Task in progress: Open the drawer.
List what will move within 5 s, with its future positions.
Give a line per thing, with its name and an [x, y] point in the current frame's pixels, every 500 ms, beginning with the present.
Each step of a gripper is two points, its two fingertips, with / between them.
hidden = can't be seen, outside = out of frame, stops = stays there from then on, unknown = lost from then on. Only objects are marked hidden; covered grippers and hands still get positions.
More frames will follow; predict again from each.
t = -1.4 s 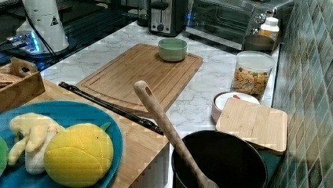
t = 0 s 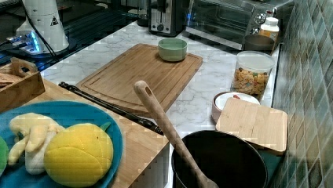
black robot gripper: outside outside [116, 73]/[149, 66] [113, 79]/[145, 72] [109, 85]/[141, 77] [106, 91]/[137, 83] [102, 97]/[135, 89] [99, 102]/[133, 95] [93, 110]/[127, 106] [96, 115]/[128, 111] [97, 118]/[129, 114]

